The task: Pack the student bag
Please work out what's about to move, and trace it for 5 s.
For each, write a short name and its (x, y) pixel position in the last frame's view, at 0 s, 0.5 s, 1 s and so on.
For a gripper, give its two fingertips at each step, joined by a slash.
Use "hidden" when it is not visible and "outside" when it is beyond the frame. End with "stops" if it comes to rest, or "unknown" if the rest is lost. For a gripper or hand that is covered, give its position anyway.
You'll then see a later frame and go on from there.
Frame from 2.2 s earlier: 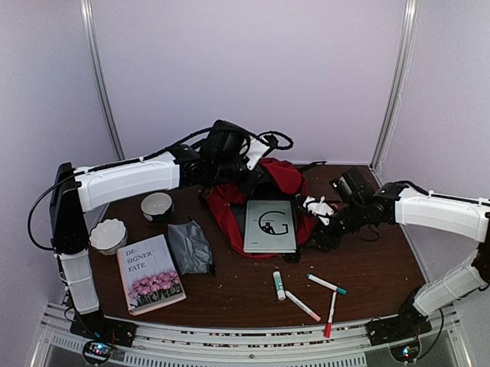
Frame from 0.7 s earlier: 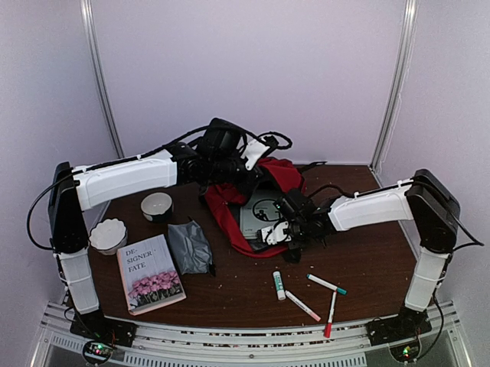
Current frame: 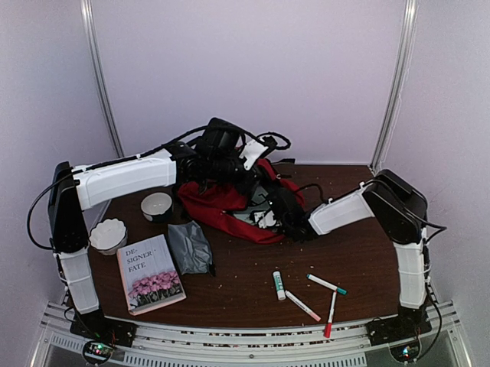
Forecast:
red backpack: (242, 200) (241, 200) (241, 200) (241, 200) (244, 203) (249, 207) (249, 208) (248, 207) (250, 201) (253, 196) (256, 198)
pale green book with letter G: (250, 202) (251, 200) (251, 200) (251, 200) (251, 205) (251, 211) (250, 213) (249, 212) (250, 204) (253, 197) (254, 197)
robot's left gripper: (263, 177)/(263, 177) (258, 170)/(258, 170) (257, 174)/(257, 174) (257, 175)/(257, 175) (251, 170)/(259, 177) (253, 192)/(268, 216) (264, 203)/(273, 231) (262, 206)/(268, 234) (259, 191)/(270, 217) (248, 189)/(262, 214) (225, 177)/(249, 200)
robot's right gripper: (285, 209)/(284, 204) (300, 202)/(302, 193) (295, 180)/(305, 171) (292, 191)/(301, 185) (290, 189)/(290, 189) (296, 206)/(296, 206) (294, 208)/(295, 208) (293, 209)/(293, 209) (292, 207)/(293, 207) (295, 209)/(295, 209) (303, 199)/(307, 201)

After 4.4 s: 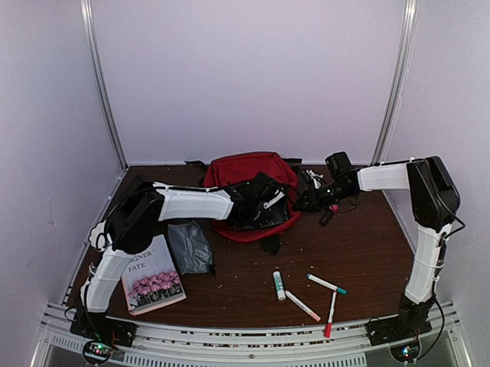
book with pink flowers: (150, 274) (150, 274) (150, 274) (150, 274) (150, 274) (150, 274) (150, 274) (145, 273) (142, 269) (148, 227) (205, 178)
robot's left gripper: (250, 188)/(264, 212) (233, 172)/(256, 196) (170, 216)/(197, 227) (131, 227)/(158, 229) (121, 239)/(149, 237) (121, 252)/(148, 250) (122, 252)/(149, 250) (121, 253)/(148, 251) (108, 229)/(134, 224) (87, 185)/(113, 179) (131, 187)/(156, 181)
robot's right gripper: (294, 208)/(294, 209) (302, 200)/(306, 202) (315, 175)/(321, 176) (257, 201)/(261, 198) (201, 272)/(205, 269) (186, 284)/(194, 281) (177, 289)/(185, 288) (173, 288)/(175, 288) (169, 286)/(169, 286) (165, 250)/(166, 250) (234, 185)/(234, 185)

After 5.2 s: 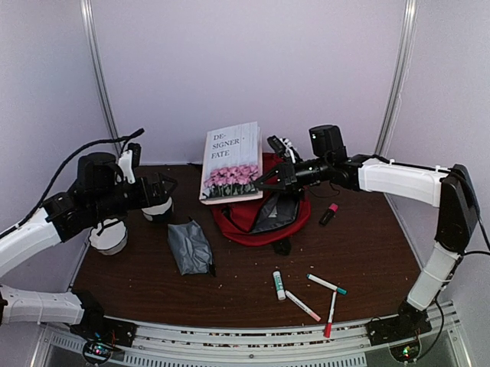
book with pink flowers: (232, 163) (259, 151) (269, 145) (268, 141) (267, 141) (259, 144) (229, 150) (210, 167) (196, 182) (190, 190) (185, 192)
robot's left gripper: (153, 188)/(177, 182) (208, 180)/(225, 170) (233, 176)/(245, 164) (246, 171)/(250, 161) (247, 165)/(249, 158) (240, 168)/(242, 162) (202, 169)/(208, 166) (182, 189)/(189, 187) (168, 201)/(176, 199) (162, 209)/(170, 207) (156, 210)/(164, 208)
robot's right gripper: (254, 185)/(254, 185) (289, 171)/(289, 171) (291, 169)/(291, 169) (291, 168)/(291, 168) (291, 169)/(291, 169) (311, 157)/(314, 160) (304, 184)/(310, 167) (293, 197)/(295, 169) (291, 207)/(287, 177) (274, 208)/(266, 181) (269, 209)/(268, 208)

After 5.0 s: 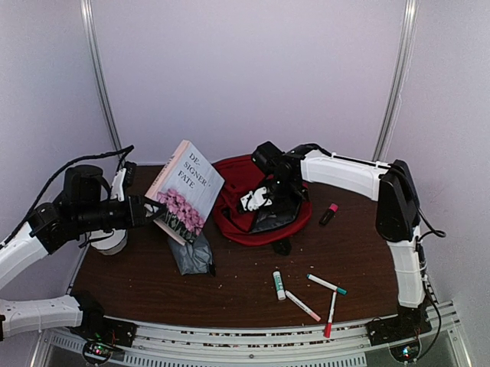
red backpack: (257, 199) (258, 197) (256, 194) (256, 194) (256, 198) (256, 203) (256, 205) (256, 207) stops
pale green book with letter G: (254, 197) (254, 197) (254, 197) (253, 197) (254, 202) (252, 207) (251, 209) stops
book with pink flowers: (185, 192) (195, 209) (217, 235) (240, 230) (248, 220) (241, 207) (246, 203) (255, 195) (259, 194) (261, 195) (261, 198)
robot's left gripper: (156, 210)/(164, 208) (165, 226)/(171, 222) (184, 248)/(189, 243) (211, 241)/(216, 234) (224, 231)/(228, 223) (212, 217)/(216, 209) (223, 216)/(227, 208) (239, 205)/(242, 197) (246, 206)/(250, 198) (241, 216)/(251, 204) (233, 221)/(253, 204)
robot's right gripper: (269, 209)/(268, 208) (263, 159)/(263, 159) (260, 146)/(260, 146) (258, 153)/(258, 152) (258, 164)/(259, 164) (255, 166)/(256, 166) (252, 168)/(252, 168) (249, 170)/(249, 170) (249, 173)/(249, 173) (250, 177)/(251, 177) (251, 179)/(251, 179)

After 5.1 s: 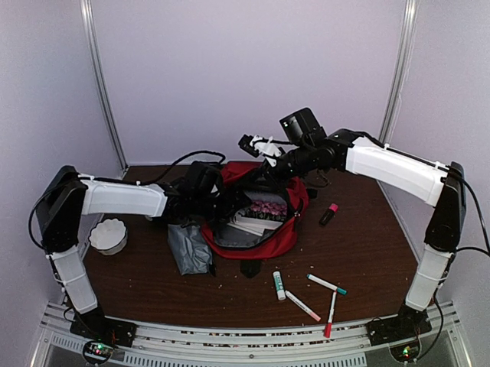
grey zip pouch: (191, 248) (191, 248) (191, 248) (188, 251) (202, 250) (215, 249) (219, 242) (215, 228) (213, 224) (211, 223) (206, 228)
robot's left gripper: (230, 220)/(252, 203) (186, 231)/(216, 225) (164, 255)/(185, 251) (176, 249)/(176, 249) (186, 256)/(186, 256) (203, 236)/(203, 236) (208, 224)/(208, 224) (204, 209)/(204, 209) (203, 208)/(203, 208) (201, 206)/(201, 206) (199, 207)/(199, 207)
robot's right gripper: (252, 181)/(252, 181) (254, 192)/(254, 191) (251, 214)/(252, 208) (247, 218)/(248, 206) (247, 220)/(247, 208) (269, 240)/(259, 221) (258, 255)/(249, 230) (244, 257)/(239, 229) (231, 240)/(231, 219) (230, 253)/(228, 232) (218, 243)/(218, 240)

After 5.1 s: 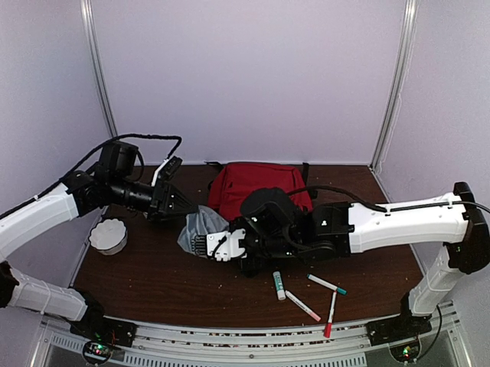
grey zip pouch: (205, 232) (222, 289) (188, 271) (185, 270) (185, 270) (185, 270) (185, 270) (185, 271) (183, 269) (178, 259) (173, 248)
robot's left gripper: (195, 212)/(197, 209) (156, 203)/(168, 205) (138, 200)/(150, 203) (130, 202)/(143, 206) (132, 217)/(157, 225) (164, 236)/(187, 256) (174, 207)/(198, 226) (182, 247)/(202, 266) (183, 270)/(195, 281) (187, 267)/(190, 270) (176, 247)/(179, 248)
robot's right gripper: (220, 244)/(220, 242) (218, 272)/(217, 271) (200, 260)/(200, 259) (185, 269)/(185, 265) (189, 275)/(188, 257) (275, 196)/(280, 184) (277, 200)/(281, 190) (277, 203)/(281, 193) (277, 203)/(281, 194) (284, 216)/(285, 200) (266, 248)/(262, 223)

